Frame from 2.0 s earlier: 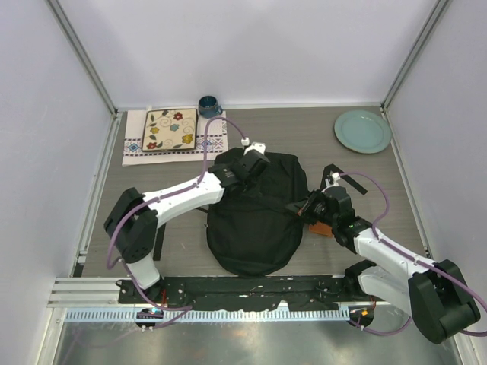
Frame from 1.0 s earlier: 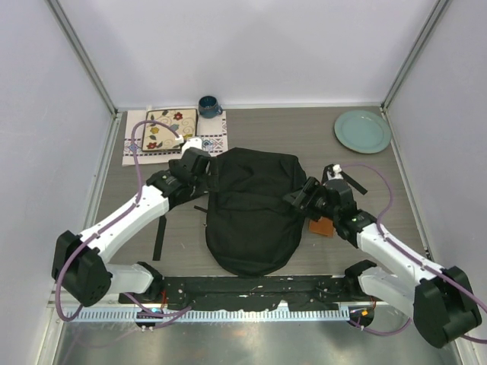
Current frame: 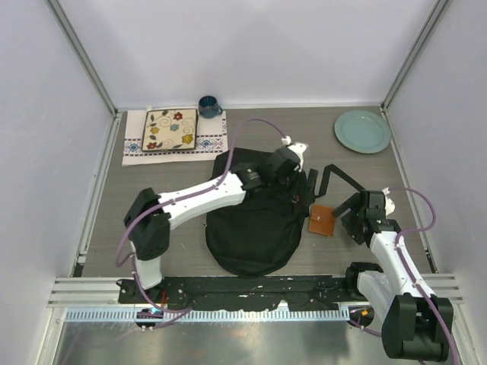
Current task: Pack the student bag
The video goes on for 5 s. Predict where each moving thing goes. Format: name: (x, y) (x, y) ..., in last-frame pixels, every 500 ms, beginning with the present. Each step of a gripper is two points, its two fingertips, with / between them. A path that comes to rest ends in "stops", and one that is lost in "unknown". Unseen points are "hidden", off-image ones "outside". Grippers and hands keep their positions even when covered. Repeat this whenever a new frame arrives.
brown leather wallet: (322, 221) (322, 221) (322, 219) (321, 218) (320, 216) (320, 214) (322, 209) (323, 203) (318, 201) (307, 195) (289, 198)
robot's left gripper: (289, 191)/(313, 199) (307, 215)/(329, 221) (313, 228)/(333, 232) (306, 223)/(328, 227) (305, 223)/(327, 227) (305, 222)/(326, 227) (297, 210)/(320, 217) (250, 164)/(277, 169) (229, 180)/(253, 186) (233, 186)/(249, 190) (241, 186)/(241, 186)
robot's right gripper: (334, 214)/(348, 232) (332, 211)/(342, 225) (328, 210)/(336, 221) (325, 212)/(331, 221) (321, 211)/(326, 217) (321, 210)/(324, 215) (326, 210)/(327, 212) (329, 200)/(330, 201) (324, 198)/(325, 200) (311, 192)/(312, 193) (294, 194)/(296, 195)

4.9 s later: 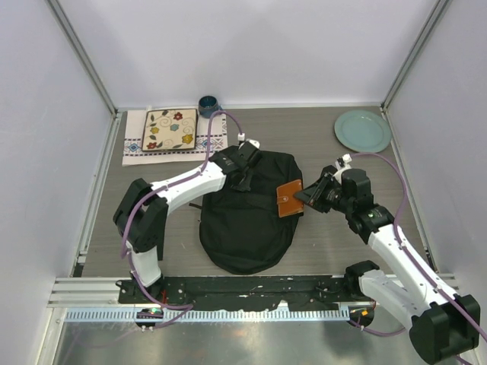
black backpack: (250, 209) (250, 209) (251, 209) (251, 209) (252, 209) (254, 211) (254, 211) (254, 211) (259, 212) (264, 213) (268, 214)
brown leather wallet: (290, 198) (280, 198) (265, 202) (251, 208) (248, 208) (255, 204) (251, 208) (248, 211) (254, 206) (262, 201) (268, 195)
robot's left gripper: (241, 186)/(241, 186) (243, 184)/(243, 184) (247, 177)/(247, 177) (247, 177)/(247, 177) (246, 178)/(246, 178) (245, 180)/(245, 180) (246, 179)/(246, 179) (246, 180)/(246, 180) (249, 182)/(249, 182) (257, 185)/(257, 185) (259, 185)/(259, 185)
robot's right gripper: (295, 195)/(296, 196) (287, 195)/(288, 196) (274, 193)/(275, 194) (256, 206)/(257, 208) (253, 205)/(254, 206) (261, 202)/(262, 204) (258, 209)/(259, 210) (254, 208)/(254, 210) (270, 192)/(270, 194) (280, 194)/(280, 195) (279, 187)/(280, 188)

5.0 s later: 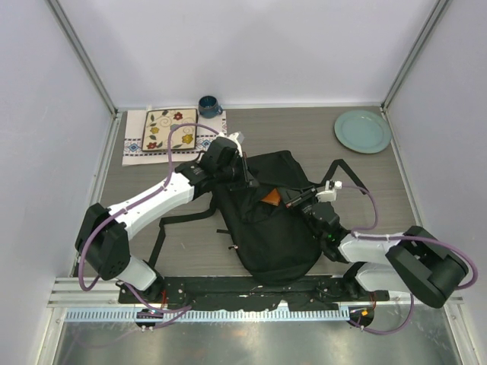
robot's left gripper: (259, 185)/(259, 185) (259, 184)/(259, 184) (255, 182)/(255, 182) (254, 183)/(254, 183) (252, 185)/(252, 185) (251, 188)/(251, 188) (249, 196)/(252, 195) (224, 187)/(246, 184) (206, 218)/(228, 211) (213, 224)/(232, 214) (222, 221)/(238, 211)
robot's right gripper: (279, 187)/(280, 188) (270, 179)/(270, 180) (262, 185)/(269, 193) (273, 201)/(275, 202) (259, 195)/(259, 195) (267, 193)/(268, 193) (297, 194)/(302, 196) (279, 194)/(287, 196) (267, 196)/(275, 197) (254, 197)/(263, 197) (244, 203)/(253, 203)

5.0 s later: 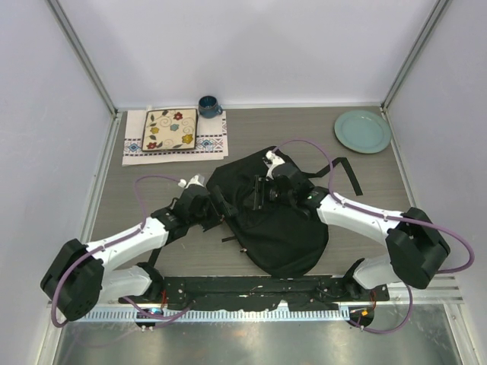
black backpack: (269, 211) (270, 211) (270, 211) (270, 211) (269, 211) (264, 211) (259, 211) (259, 207) (261, 202) stops
robot's left gripper: (222, 221)/(238, 211) (233, 216)/(238, 213) (236, 215)/(237, 214) (237, 215)/(237, 214) (234, 213)/(234, 213) (220, 213)/(221, 212) (218, 209)/(219, 208) (231, 175)/(232, 175) (198, 189)/(220, 181) (170, 193)/(195, 183) (167, 202)/(192, 191)
robot's right gripper: (243, 203)/(252, 203) (239, 206)/(247, 206) (239, 206)/(242, 206) (246, 204)/(246, 204) (261, 196)/(261, 196) (274, 187)/(274, 187) (290, 186)/(290, 186) (298, 180)/(298, 180) (297, 170)/(316, 178) (299, 173)/(321, 181) (289, 192)/(308, 202)

